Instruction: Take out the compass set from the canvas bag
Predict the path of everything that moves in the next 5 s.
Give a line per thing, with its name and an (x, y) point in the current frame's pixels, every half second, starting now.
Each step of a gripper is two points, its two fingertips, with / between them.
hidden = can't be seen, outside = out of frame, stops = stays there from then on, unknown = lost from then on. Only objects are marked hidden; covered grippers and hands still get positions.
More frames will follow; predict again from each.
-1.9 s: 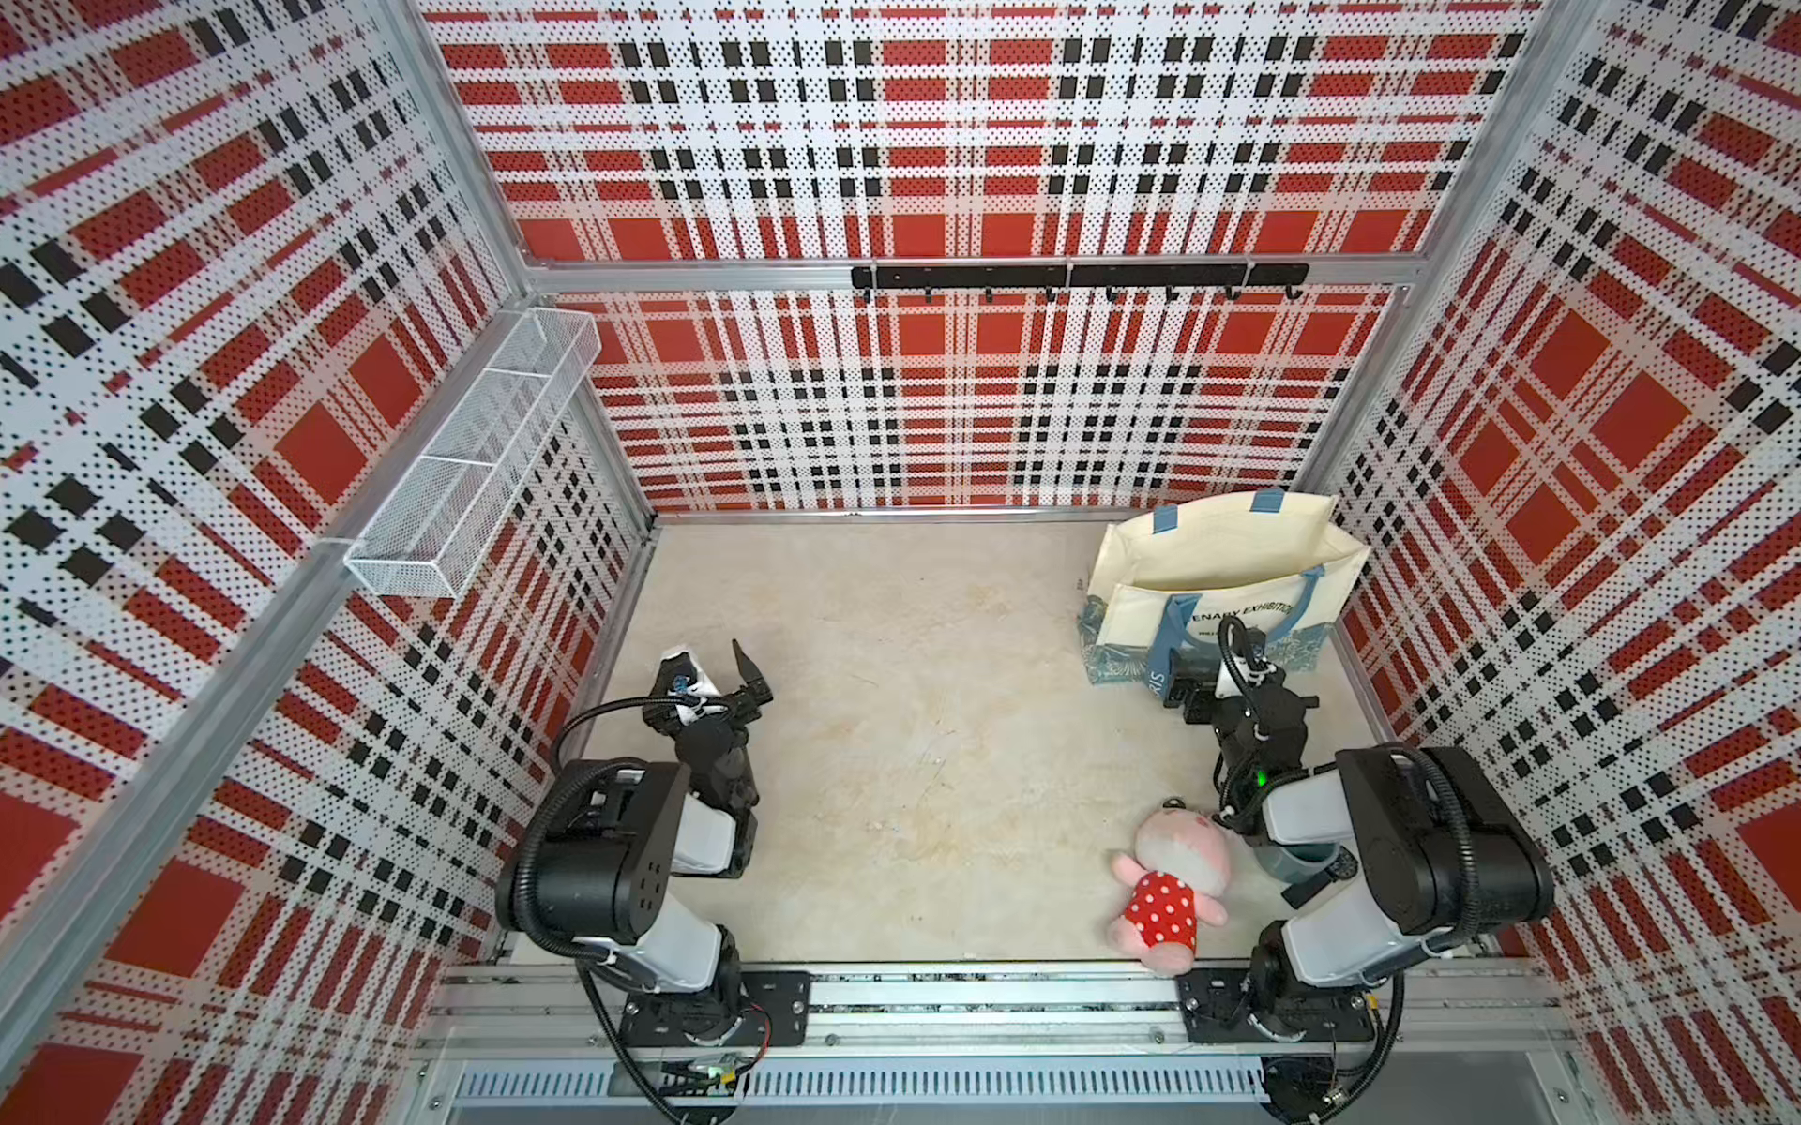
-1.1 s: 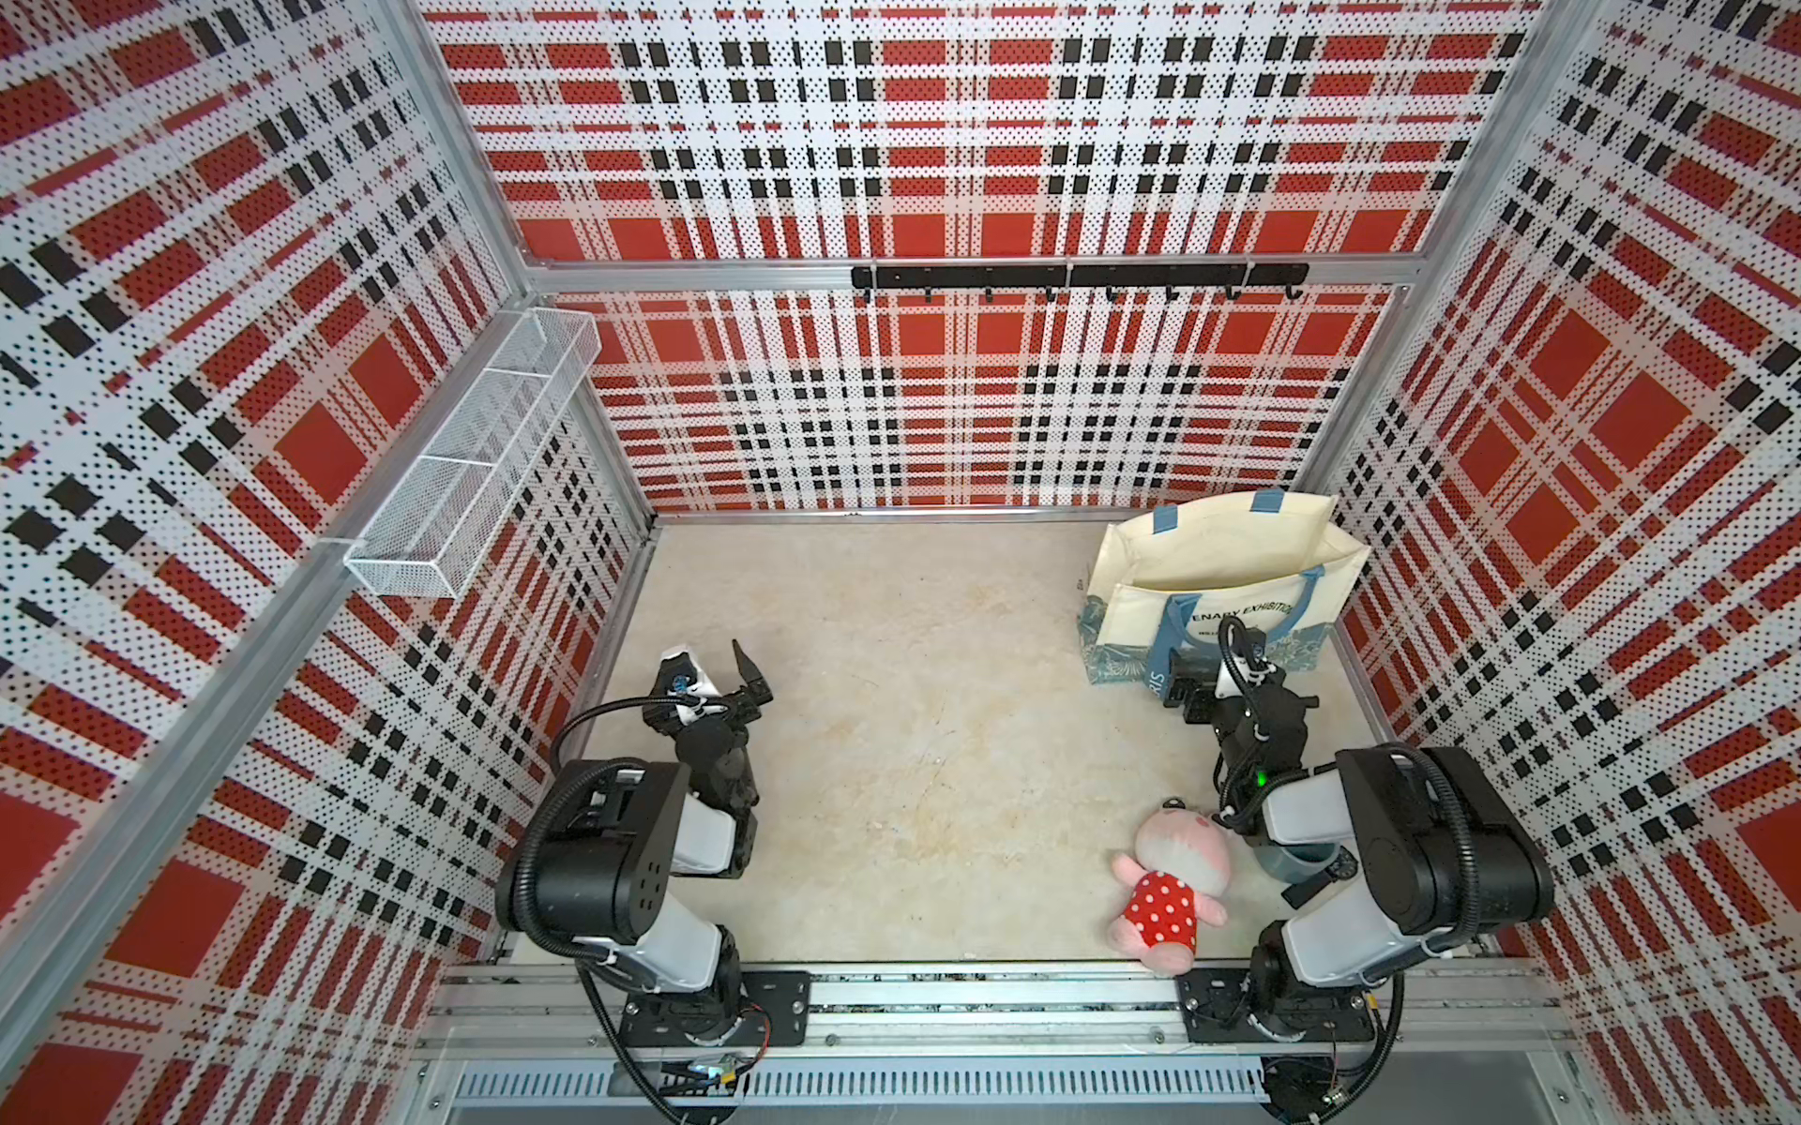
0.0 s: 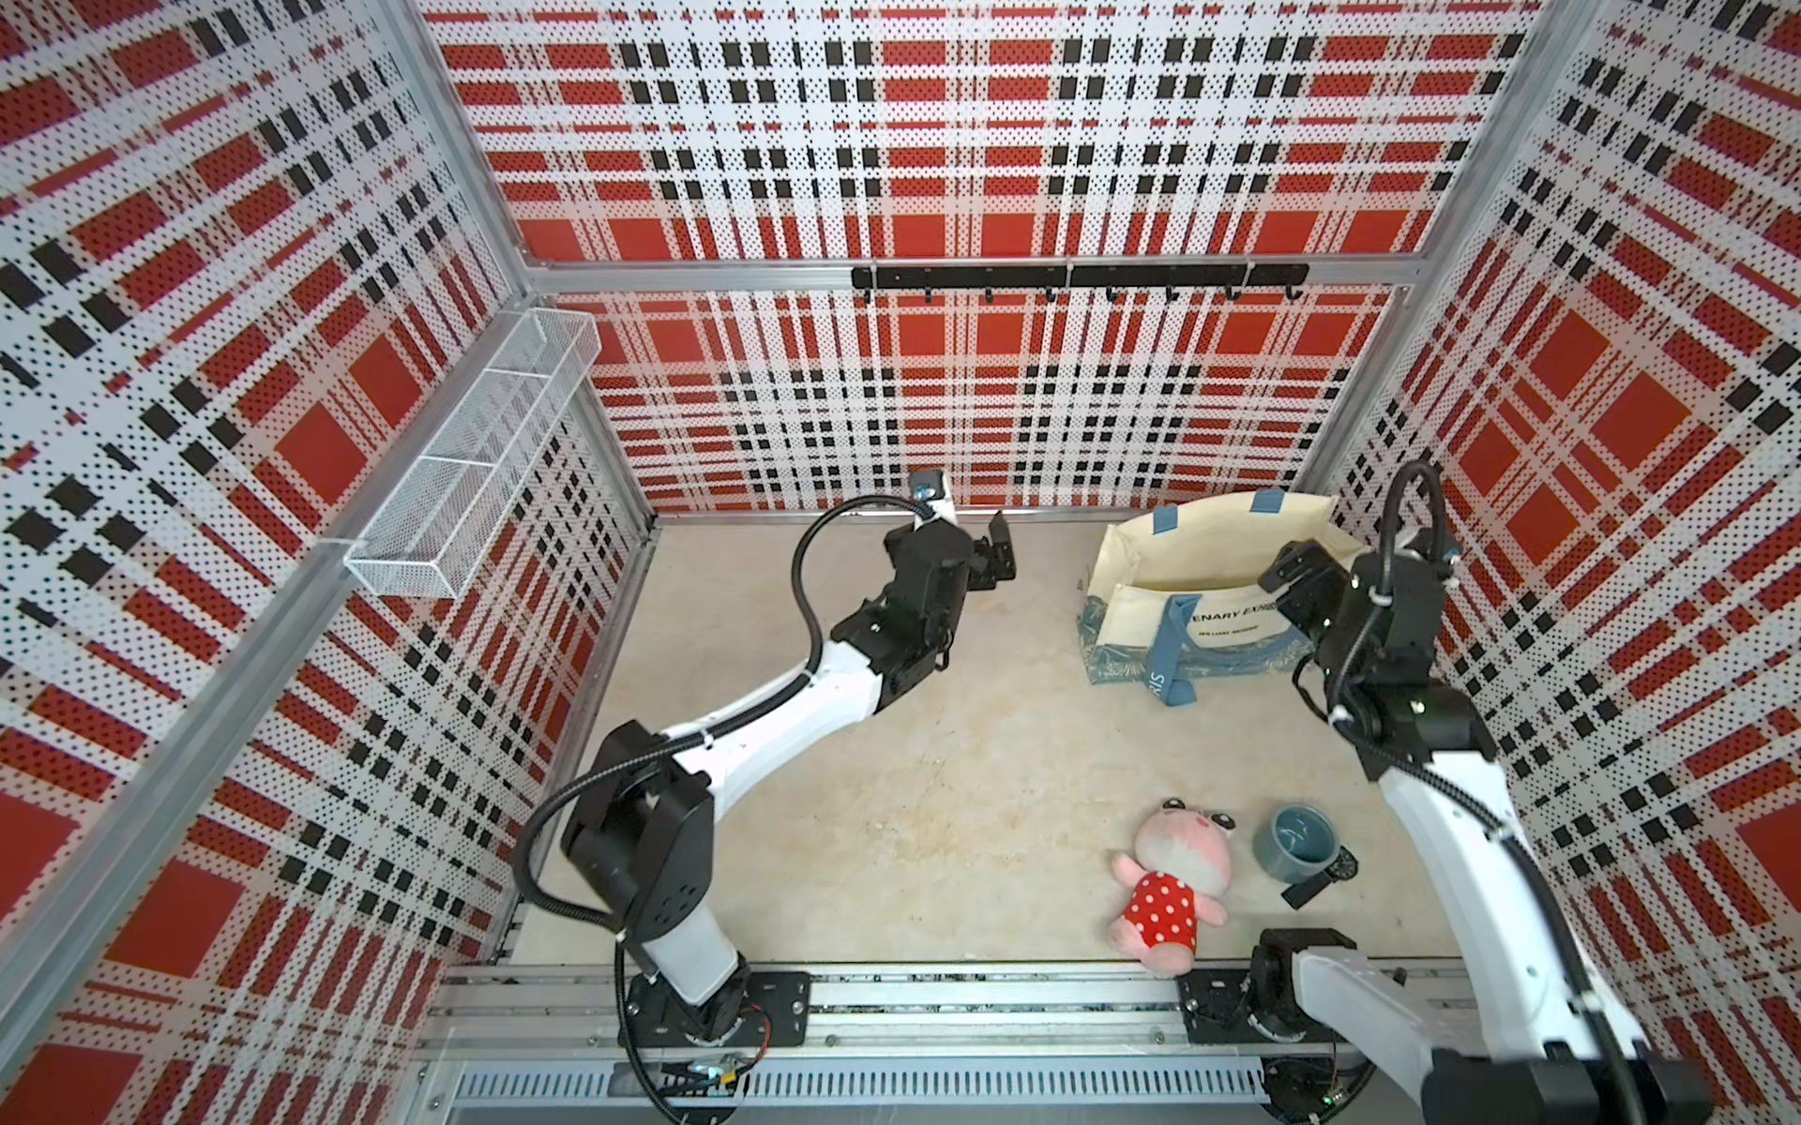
cream canvas bag with blue handles: (1219, 591) (1213, 592) (1192, 595) (1158, 599) (1139, 605) (1116, 609) (1069, 610) (1004, 611) (987, 616) (971, 622) (966, 622)
robot's left gripper: (924, 524)/(999, 519) (1036, 535)/(1106, 541) (1072, 541)/(1142, 549) (998, 562)/(1067, 563) (995, 536)/(1064, 551) (1018, 535)/(1026, 537) (933, 563)/(936, 563) (885, 580)/(888, 580) (868, 589)/(871, 589) (845, 586)/(848, 587) (835, 535)/(905, 558)
robot's right gripper: (1289, 548)/(1349, 603) (1235, 567)/(1271, 617) (1207, 613)/(1211, 620) (1079, 623)/(1084, 628) (1044, 633)/(1051, 640) (1057, 634)/(1068, 644) (1073, 613)/(1121, 626) (1088, 550)/(1155, 553) (1095, 574)/(1139, 574) (1081, 552)/(1112, 553) (1067, 569)/(1069, 569)

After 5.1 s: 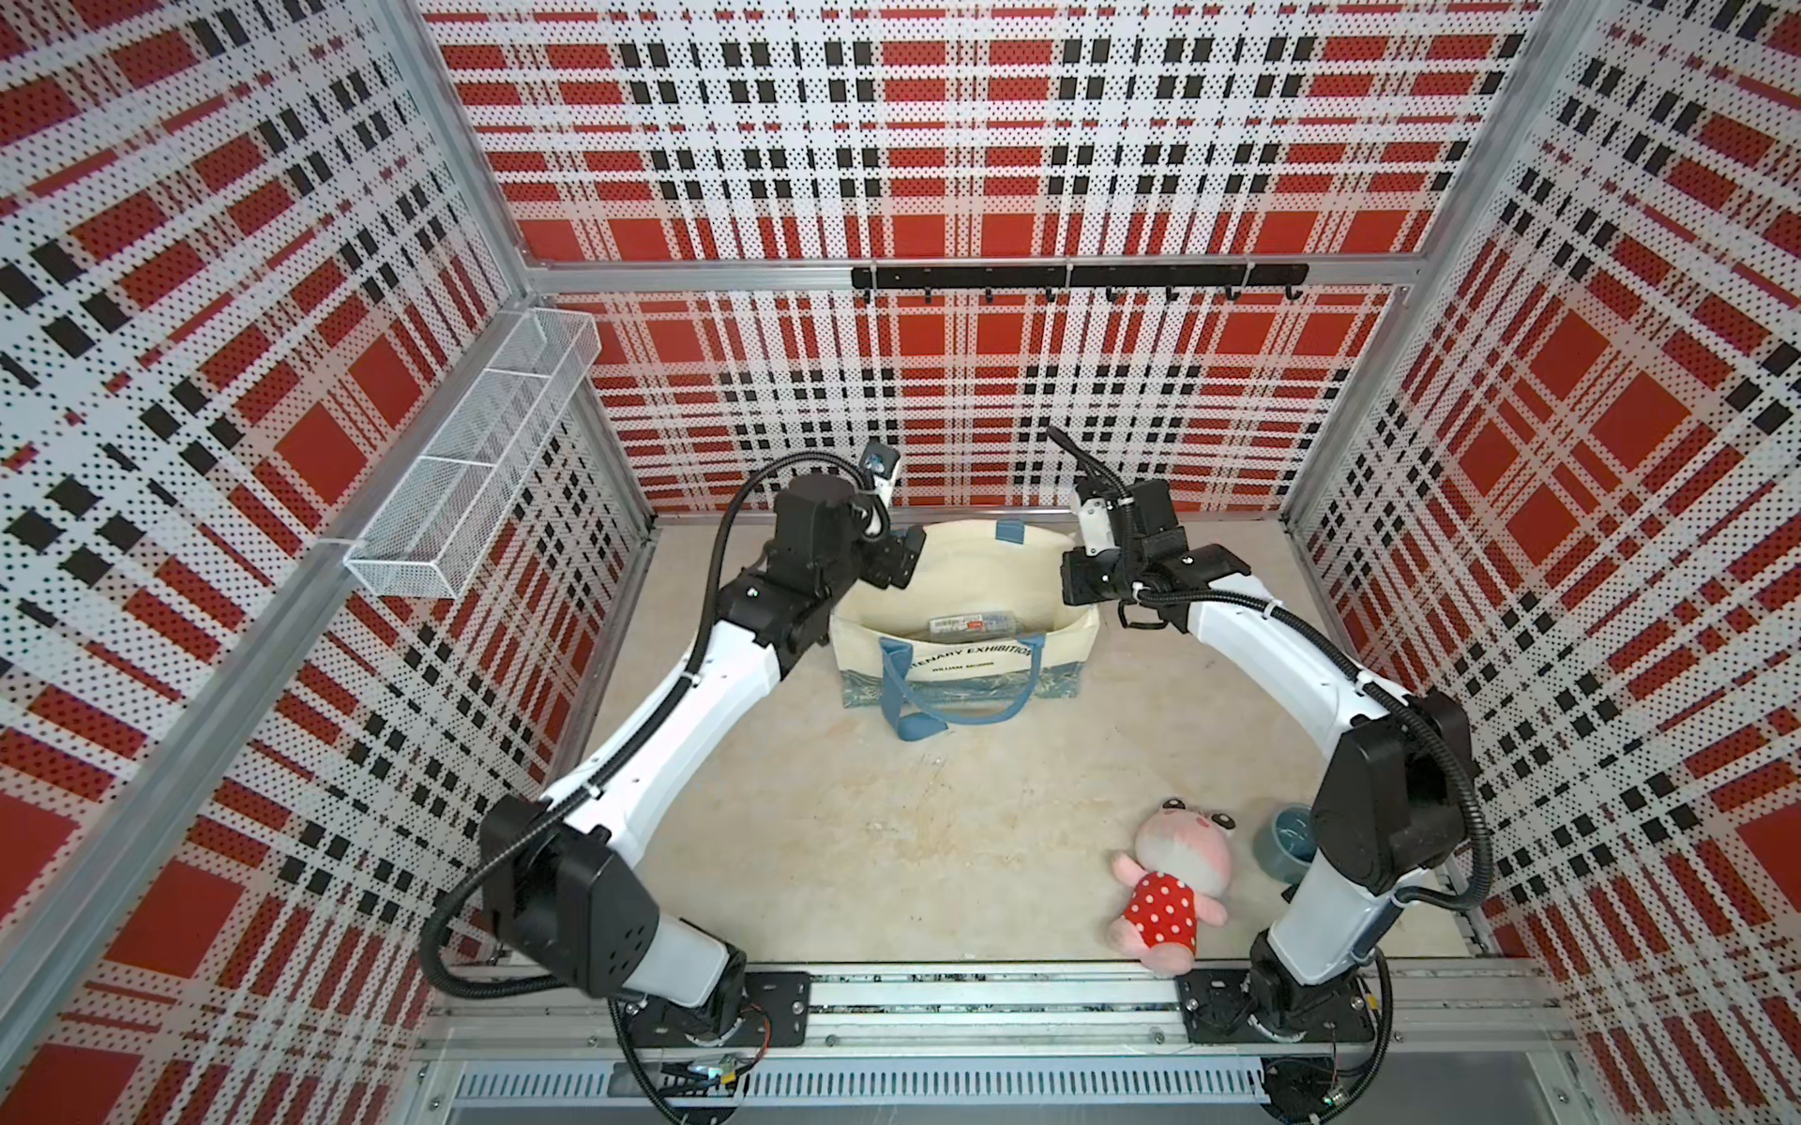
cream canvas bag with blue handles: (965, 622) (965, 622) (965, 622) (963, 627) (954, 664) (957, 675) (962, 686) (957, 692) (960, 689) (962, 694) (970, 709)
clear compass set case with red label: (974, 624) (971, 624) (971, 624) (971, 626) (968, 661) (968, 672) (971, 678) stops
clear compass set case: hidden hidden hidden (903, 647) (898, 638) (892, 664) (895, 669) (898, 678) (903, 678) stops
robot's left gripper: (849, 500)/(915, 531) (901, 517)/(932, 569) (908, 526)/(926, 561) (917, 554)/(919, 559) (925, 530)/(929, 535) (915, 557)/(919, 562) (911, 571)/(915, 576) (885, 567)/(912, 605) (894, 586)/(912, 613) (906, 603)/(909, 608) (900, 612)/(903, 617)
robot's right gripper: (1062, 571)/(1064, 571) (1055, 575)/(1058, 575) (1056, 576)/(1058, 575) (1039, 575)/(1077, 564) (1053, 549)/(1093, 508) (998, 621)/(1028, 566) (1002, 594)/(1019, 556) (1005, 585)/(1007, 580) (1010, 583)/(1012, 578) (1011, 587)/(1014, 580) (1012, 606)/(1023, 579)

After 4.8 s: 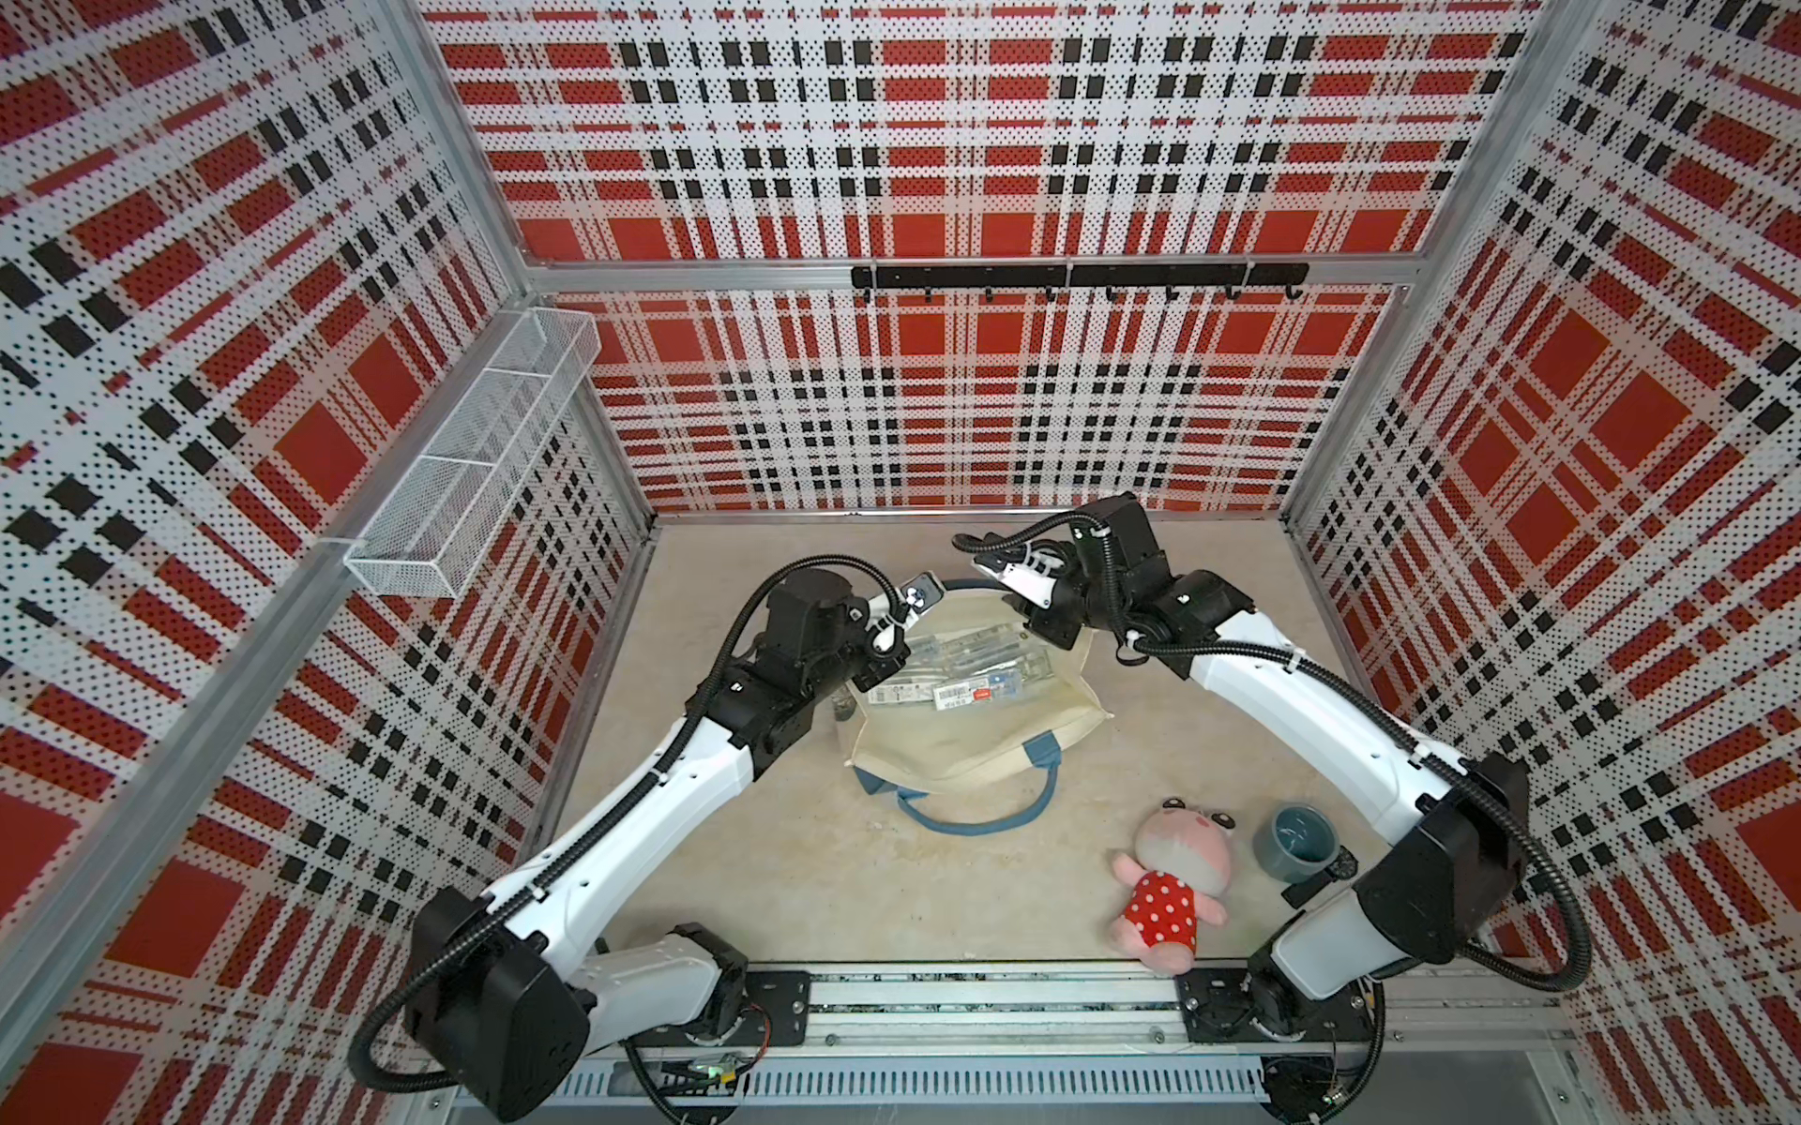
robot's right gripper: (1009, 598)/(1018, 577) (1010, 627)/(1020, 595) (963, 715)/(965, 686) (968, 746)/(969, 704) (959, 733)/(960, 694) (951, 729)/(957, 688) (951, 720)/(955, 690) (953, 716)/(959, 686) (935, 739)/(941, 708) (933, 752)/(940, 721) (926, 722)/(934, 685)

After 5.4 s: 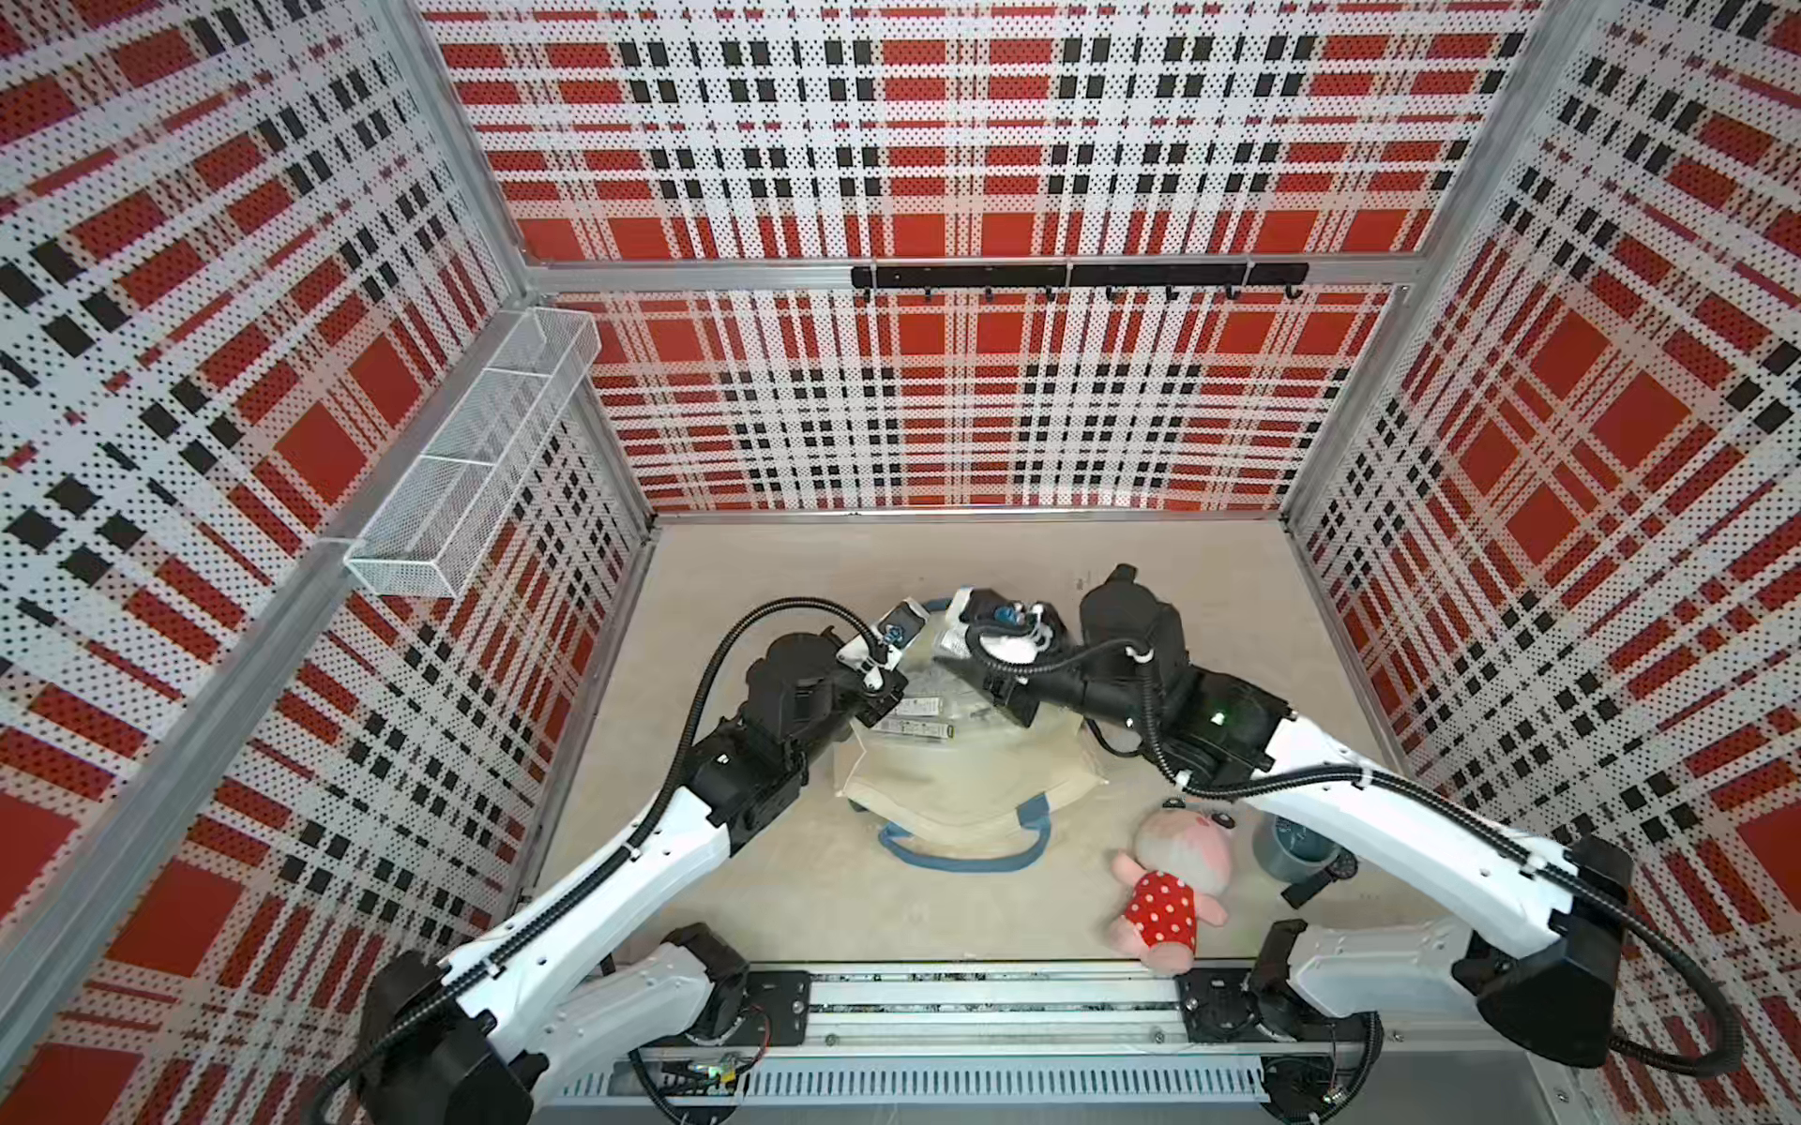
clear compass set case with red label: (962, 636) (1089, 553) (1149, 579) (1137, 605) (1128, 610) (1123, 610) (1123, 610) hidden hidden hidden hidden
robot's left gripper: (895, 627)/(899, 631) (891, 629)/(895, 633) (889, 627)/(894, 631) (888, 627)/(892, 631) (889, 627)/(893, 631) (890, 627)/(894, 632) (890, 628)/(895, 632) (895, 630)/(899, 635) (901, 636)/(905, 640) (903, 613)/(933, 648) (910, 619)/(938, 657)
robot's right gripper: (940, 659)/(958, 622) (1088, 495)/(1123, 482) (1136, 562)/(1163, 565) (1117, 578)/(1143, 582) (1111, 593)/(1138, 597) (1108, 593)/(1140, 598) (1115, 566)/(1151, 570) (1069, 585)/(1106, 567) (1018, 670)/(1033, 650) (1024, 655)/(1030, 648) (1026, 642)/(1032, 635)

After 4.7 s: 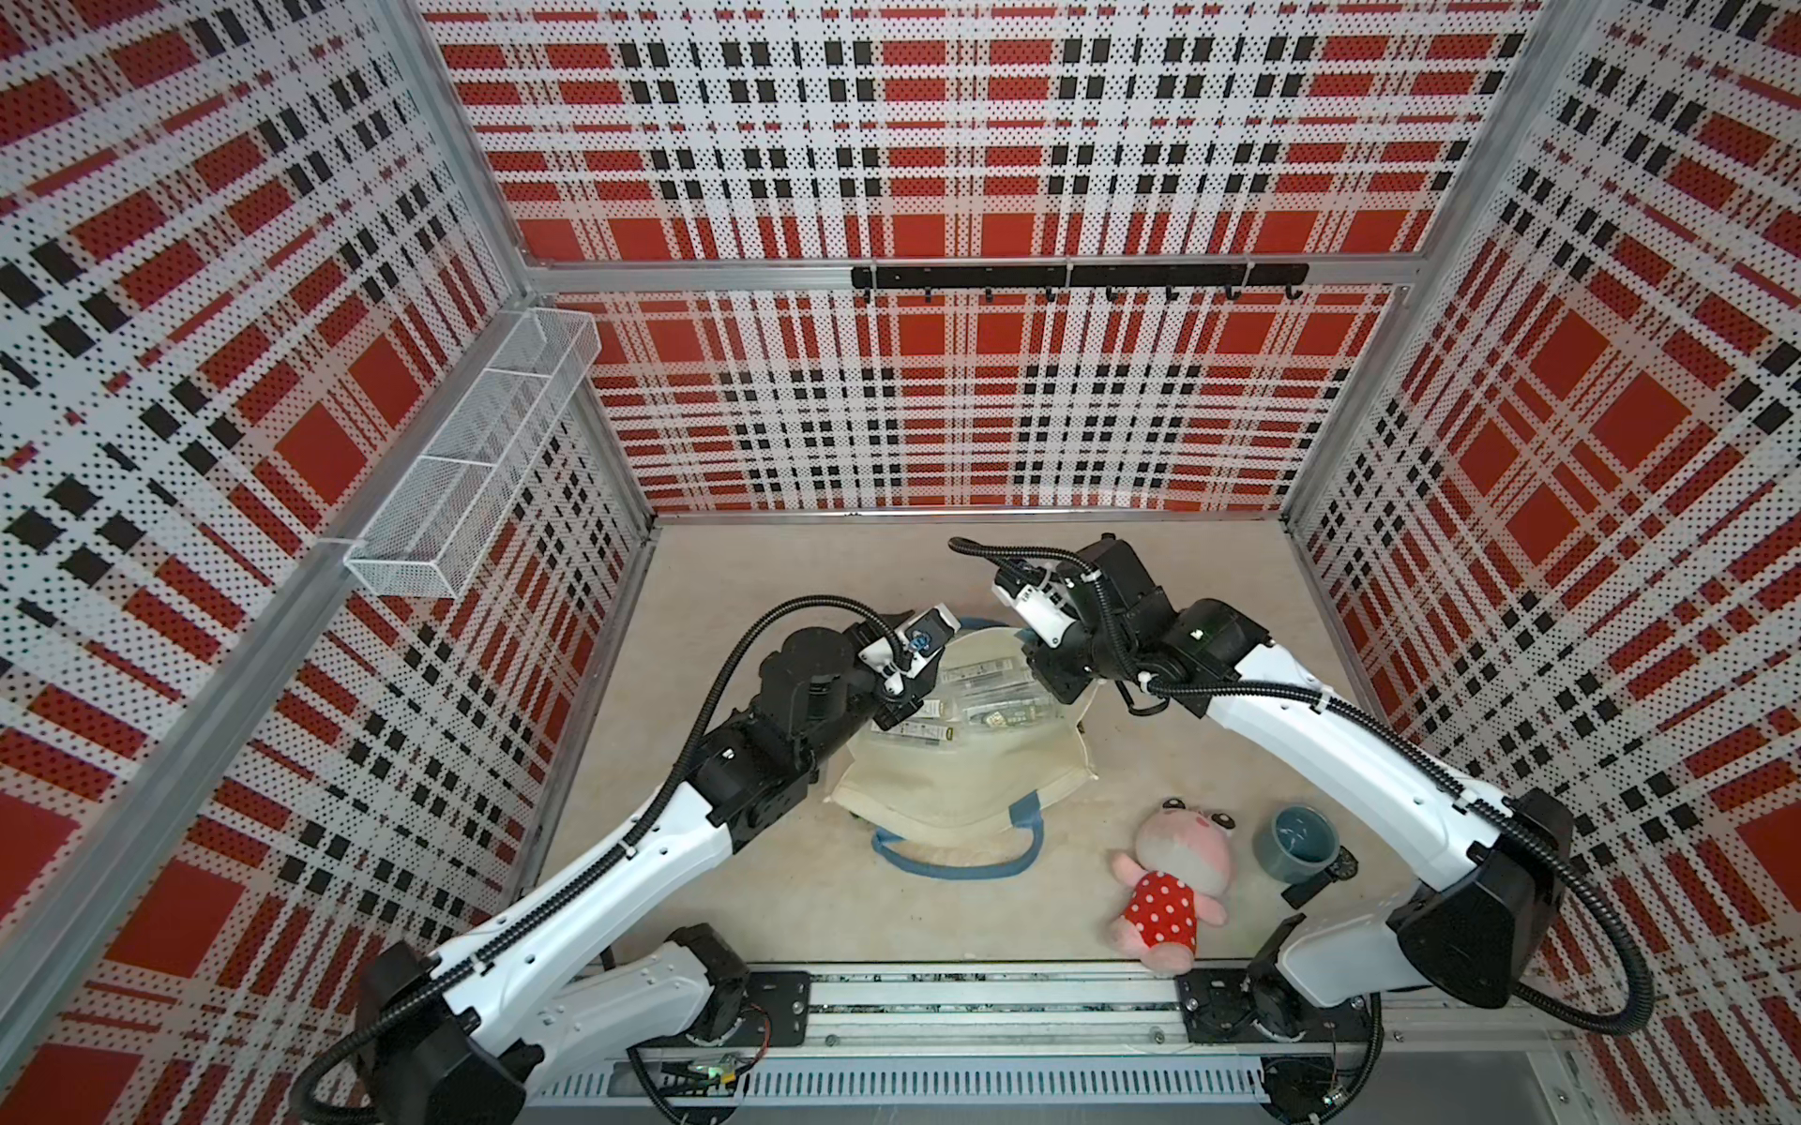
robot's right gripper: (1027, 650)/(1032, 644) (1025, 642)/(1031, 636) (1022, 641)/(1028, 635) (1020, 641)/(1027, 634) (1018, 640)/(1023, 634) (1017, 641)/(1023, 634) (980, 688)/(996, 651) (953, 793)/(960, 761) (938, 782)/(948, 749) (909, 744)/(922, 707) (901, 755)/(914, 724)

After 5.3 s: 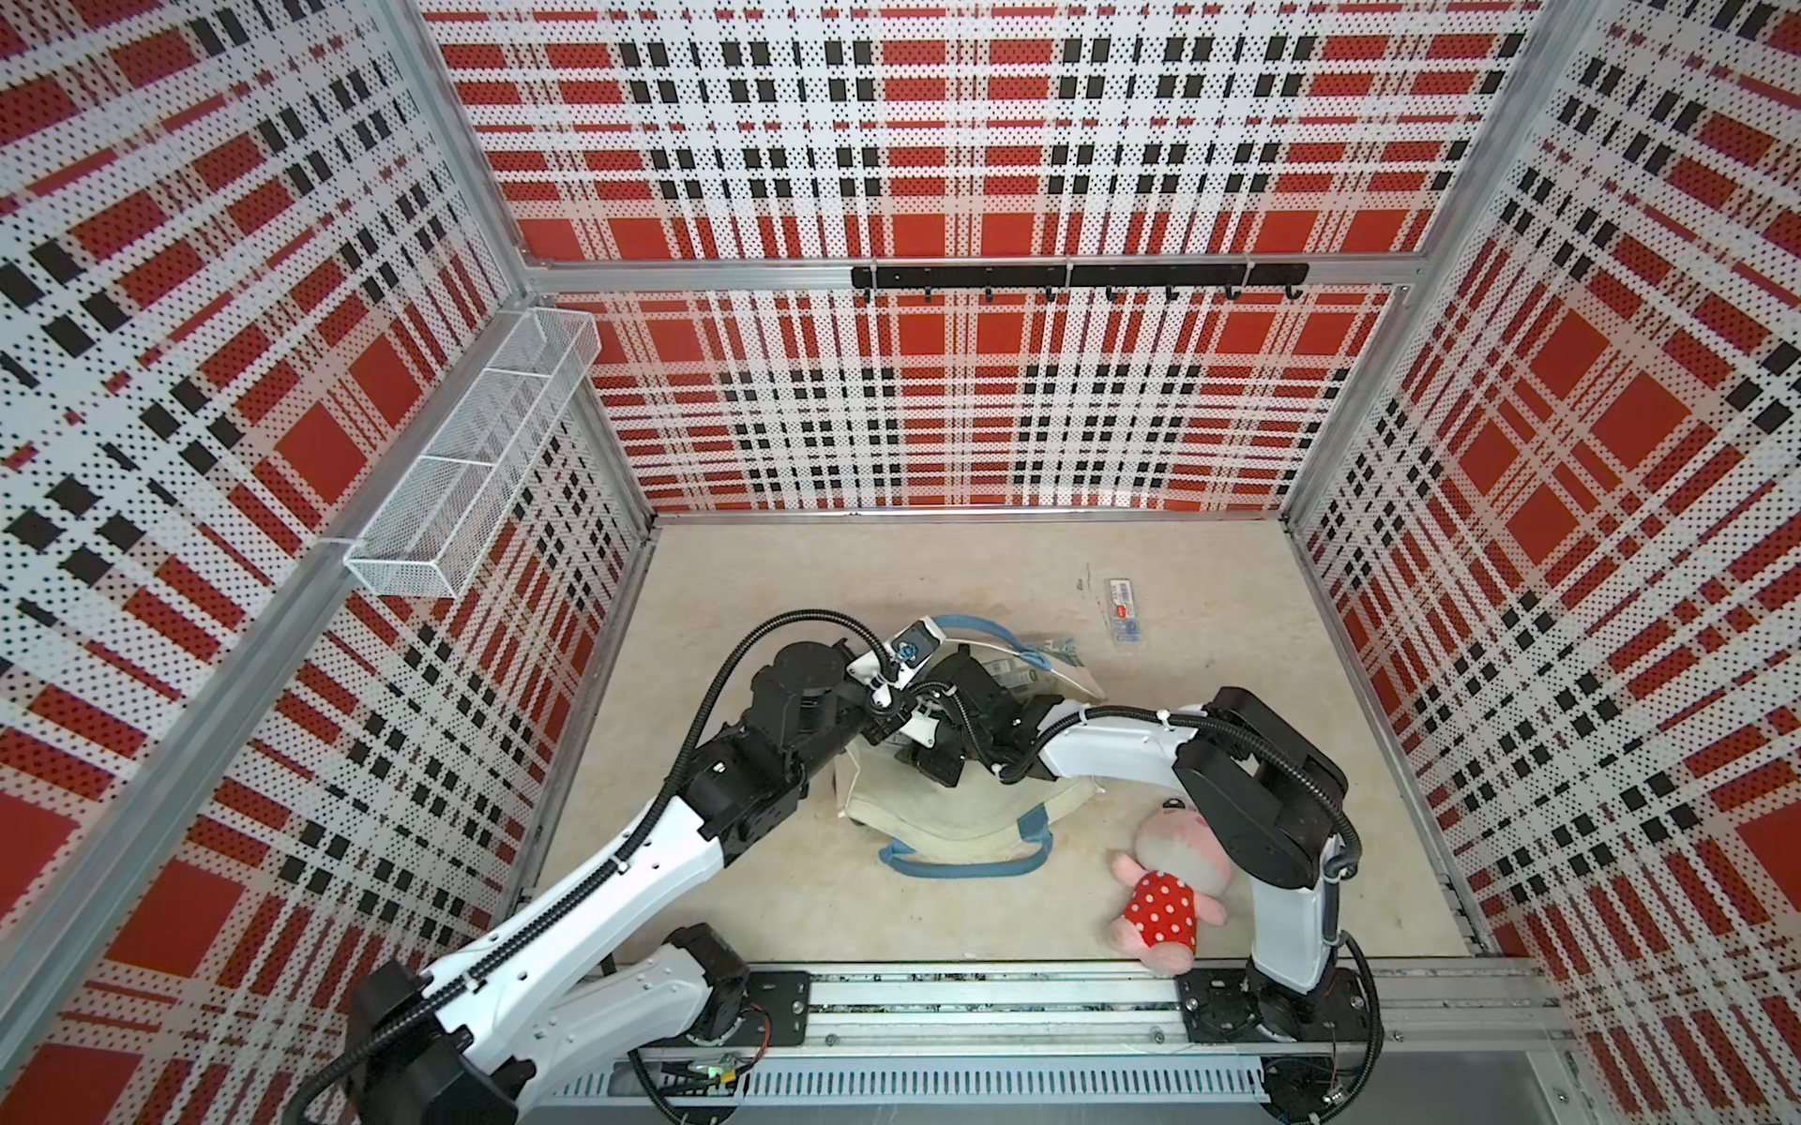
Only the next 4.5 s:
clear compass set case: hidden hidden hidden hidden (962, 745) (977, 728) (1023, 613) (1154, 578) (1175, 588) (1166, 600)
robot's right gripper: (898, 759)/(909, 733) (892, 767)/(911, 734) (891, 766)/(908, 741) (919, 770)/(937, 745) (957, 781)/(977, 754) (993, 772)/(1014, 742) (990, 661)/(1017, 631) (1170, 573)/(1204, 569) (1159, 609)/(1188, 609) (1146, 596)/(1172, 598)

